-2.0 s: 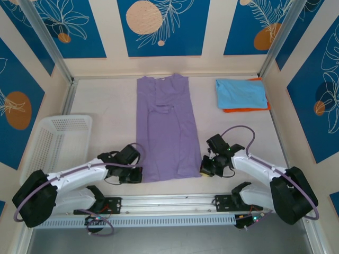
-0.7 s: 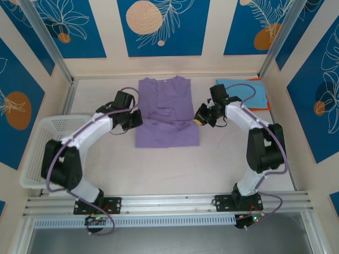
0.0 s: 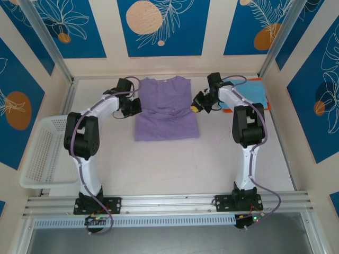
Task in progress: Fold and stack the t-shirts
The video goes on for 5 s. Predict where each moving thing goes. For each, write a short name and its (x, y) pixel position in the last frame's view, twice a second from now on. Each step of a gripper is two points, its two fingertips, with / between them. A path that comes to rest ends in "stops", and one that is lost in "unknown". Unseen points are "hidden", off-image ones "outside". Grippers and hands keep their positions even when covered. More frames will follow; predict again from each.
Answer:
purple t-shirt: (166, 110) (166, 110) (166, 110) (164, 114) (162, 125) (160, 134) stops
robot's left gripper: (139, 112)/(139, 112) (130, 104)/(140, 100) (151, 124)/(158, 123) (144, 137)/(152, 135) (136, 157)/(144, 155) (144, 135)/(150, 134) (138, 132)/(143, 131) (129, 131)/(141, 127) (119, 158)/(131, 154) (124, 168)/(132, 164) (128, 166)/(131, 164)
robot's right gripper: (192, 109)/(192, 109) (197, 102)/(201, 106) (181, 126)/(183, 127) (181, 140)/(183, 141) (180, 162)/(183, 164) (180, 138)/(180, 138) (182, 135)/(182, 135) (181, 131)/(186, 135) (189, 155)/(198, 160) (189, 162)/(196, 165) (188, 163)/(193, 165)

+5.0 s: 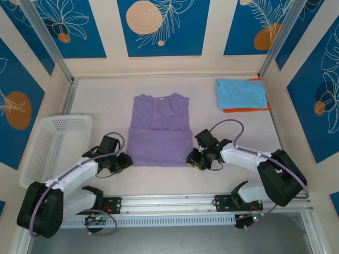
purple t-shirt: (160, 132) (161, 136) (163, 139) (163, 138) (163, 139) (163, 133) (162, 127) (160, 121) (158, 116) (154, 121) (149, 127)
robot's left gripper: (128, 166)/(131, 164) (128, 166)/(128, 166) (130, 172)/(130, 172) (133, 161)/(133, 161) (129, 164)/(129, 164) (134, 142)/(134, 142) (134, 106)/(134, 106) (125, 104)/(136, 95) (146, 113)/(156, 108) (137, 128)/(147, 123) (128, 139)/(142, 132)
robot's right gripper: (188, 163)/(194, 165) (193, 165)/(193, 165) (197, 172)/(197, 172) (198, 163)/(198, 163) (200, 167)/(200, 167) (194, 142)/(194, 142) (192, 108)/(192, 108) (189, 96)/(196, 104) (168, 118)/(173, 121) (175, 130)/(179, 133) (182, 138)/(187, 141)

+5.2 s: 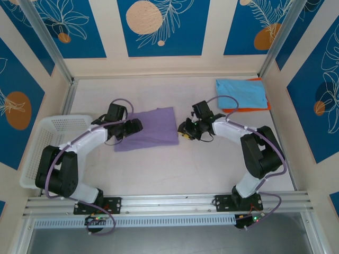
purple t-shirt: (147, 129) (147, 129) (141, 125) (138, 126) (138, 126) (138, 126) (138, 126) (138, 126) (161, 115) (190, 104) (209, 96)
robot's left gripper: (127, 133)/(139, 128) (131, 120)/(135, 118) (123, 117)/(130, 112) (115, 111)/(129, 102) (122, 123)/(140, 119) (114, 143)/(132, 141) stops
robot's right gripper: (179, 132)/(183, 135) (162, 112)/(162, 112) (168, 110)/(168, 110) (170, 99)/(178, 105) (175, 114)/(188, 119) (159, 122)/(174, 123) (158, 116)/(170, 117) (157, 116)/(159, 117) (177, 105)/(177, 105) (205, 84)/(205, 84) (220, 78)/(221, 78)

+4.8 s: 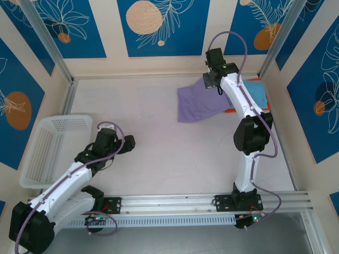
purple t-shirt: (204, 100) (216, 91) (227, 86) (236, 83) (239, 90) (240, 93) stops
robot's left gripper: (113, 144)/(131, 139) (113, 145)/(131, 140) (113, 145)/(131, 140) (115, 145)/(132, 140) (116, 147)/(133, 142) (118, 147)/(135, 143) (117, 143)/(134, 139) (107, 121)/(126, 117) (110, 125)/(129, 125) (98, 118)/(118, 117) (97, 116)/(116, 115)
robot's right gripper: (215, 80)/(215, 80) (224, 71)/(225, 71) (233, 66)/(233, 66) (245, 62)/(246, 62) (251, 71)/(251, 71) (263, 75)/(271, 76) (244, 70)/(263, 76) (208, 99)/(227, 98) (212, 122)/(231, 121) (214, 123)/(232, 123) (213, 119)/(230, 118)

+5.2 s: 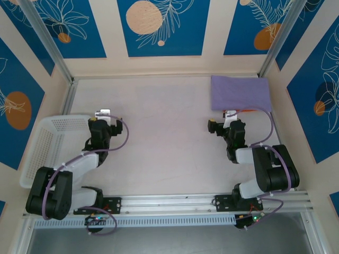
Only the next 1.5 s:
robot's right gripper: (213, 119)/(231, 118) (213, 120)/(231, 119) (212, 121)/(231, 120) (219, 115)/(237, 116)

